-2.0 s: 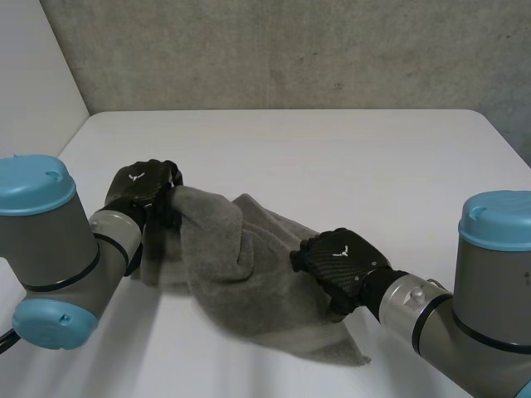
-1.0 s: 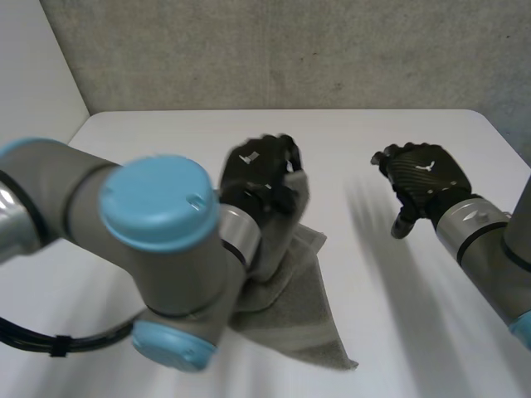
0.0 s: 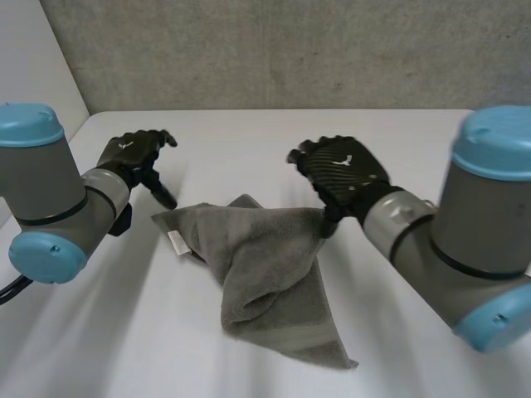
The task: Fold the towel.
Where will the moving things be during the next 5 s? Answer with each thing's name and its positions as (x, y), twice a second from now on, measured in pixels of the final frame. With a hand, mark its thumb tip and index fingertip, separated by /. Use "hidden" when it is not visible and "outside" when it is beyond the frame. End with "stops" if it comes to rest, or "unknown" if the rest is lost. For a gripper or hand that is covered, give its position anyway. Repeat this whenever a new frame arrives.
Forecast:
gray towel: (265, 274) (265, 274) (328, 114) (316, 191) (313, 236) (314, 245) (314, 245) (308, 241) (283, 226) (257, 210) (248, 175)
left hand: (172, 205)/(175, 144) (168, 226)/(171, 206) (139, 83)/(147, 70) (161, 134)/(166, 119) (178, 188)/(184, 165) (203, 248)/(214, 212) (237, 311)/(252, 260) (255, 350)/(272, 290) (210, 290)/(221, 246) (165, 230)/(170, 201) (122, 157)/(135, 116)
right hand: (326, 231)/(291, 158) (280, 235)/(265, 204) (353, 21)/(334, 4) (290, 167)/(246, 128) (303, 206)/(259, 144) (328, 203)/(294, 144) (326, 219)/(299, 182) (328, 231)/(306, 211) (344, 231)/(319, 205) (359, 231)/(333, 200) (397, 150)/(366, 107)

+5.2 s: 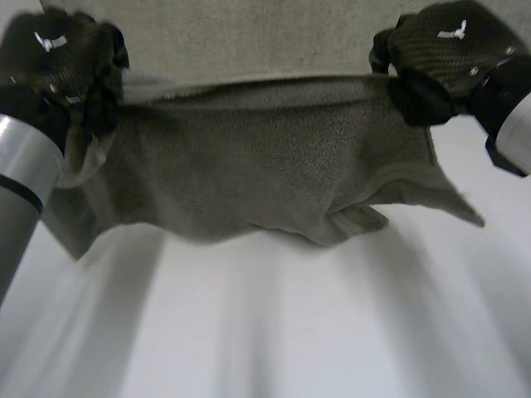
gray towel: (245, 162) (257, 159) (269, 126) (257, 212) stops
left hand: (105, 128)/(121, 81) (149, 99)/(157, 73) (140, 115)/(149, 86) (139, 222)/(154, 189) (131, 221)/(146, 188) (123, 220)/(138, 188) (117, 220)/(131, 188) (119, 222)/(133, 190) stops
right hand: (412, 117)/(379, 70) (376, 105)/(348, 69) (367, 142)/(340, 107) (361, 264)/(335, 234) (370, 264)/(344, 231) (379, 264)/(353, 228) (386, 264)/(359, 226) (380, 260)/(355, 228) (372, 255)/(348, 226) (374, 266)/(344, 224) (367, 263)/(344, 228)

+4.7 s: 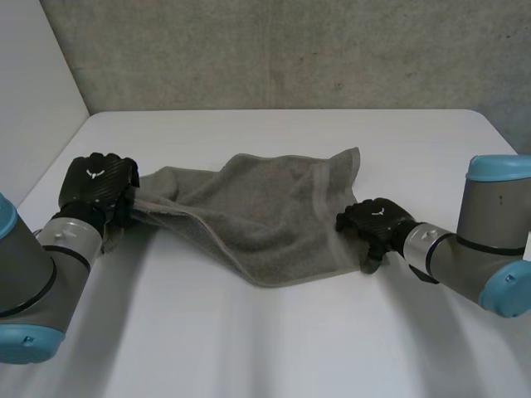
gray towel: (257, 216) (257, 216) (256, 215) (263, 209) (268, 226) (270, 232) stops
left hand: (121, 224)/(135, 192) (122, 224)/(136, 192) (123, 226)/(137, 193) (137, 233)/(150, 200) (155, 283)/(183, 228) (149, 304)/(172, 253) (146, 316)/(167, 266) (153, 315)/(173, 266) (170, 303)/(189, 254) (184, 304)/(206, 245) (189, 292)/(208, 238)
right hand: (368, 268)/(339, 227) (367, 260)/(348, 228) (369, 247)/(348, 230) (402, 222)/(383, 197) (449, 245)/(426, 216) (457, 255)/(433, 226) (456, 260)/(430, 230) (453, 264)/(427, 234) (451, 269)/(424, 239) (451, 272)/(423, 242) (450, 276)/(421, 246)

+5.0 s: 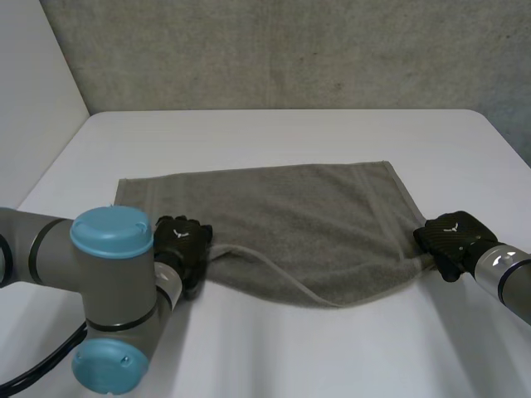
gray towel: (270, 233) (270, 231) (270, 233) (270, 233) (270, 208) (269, 202) (270, 216) (282, 189) (282, 200) (282, 211) (282, 217)
left hand: (189, 292)/(208, 238) (182, 260)/(194, 216) (173, 288)/(191, 245) (173, 298)/(190, 247) (133, 223)/(144, 182) (103, 191)/(111, 158) (86, 209)/(98, 179) (73, 170)/(88, 139) (103, 177)/(113, 134) (132, 183)/(138, 129) (146, 194)/(151, 131)
right hand: (450, 276)/(421, 246) (448, 279)/(420, 248) (448, 279)/(420, 248) (448, 280)/(419, 250) (473, 214)/(446, 182) (486, 192)/(457, 160) (490, 223)/(453, 193) (523, 197)/(493, 165) (496, 185)/(472, 142) (469, 172)/(451, 118) (458, 164)/(444, 103)

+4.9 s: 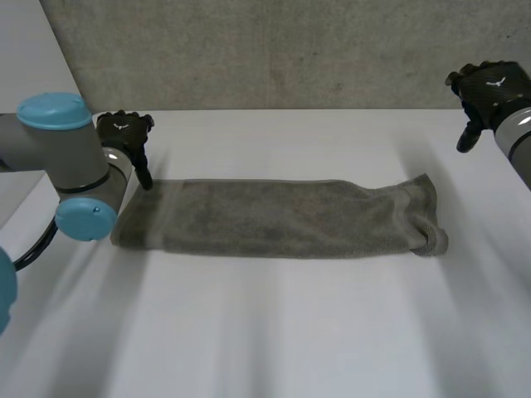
gray towel: (282, 217) (282, 217) (297, 219) (375, 231) (342, 232) (342, 232) (335, 234) (328, 236) (322, 237) (316, 237) (310, 237)
left hand: (148, 186)/(151, 123) (141, 229)/(152, 166) (143, 240)/(152, 177) (133, 214)/(143, 148) (144, 206)/(157, 138) (232, 203)/(251, 129) (241, 219)/(259, 147) (250, 235)/(266, 164) (257, 243)/(275, 176) (265, 252)/(283, 187) (273, 261)/(291, 198)
right hand: (463, 147)/(449, 81) (439, 235)/(424, 189) (469, 249)/(454, 219) outside (278, 248)/(261, 226) (392, 224)/(363, 158) (392, 221)/(367, 171) (392, 217)/(371, 184) (375, 232)/(354, 190) (357, 246)/(337, 197) (339, 260)/(320, 203)

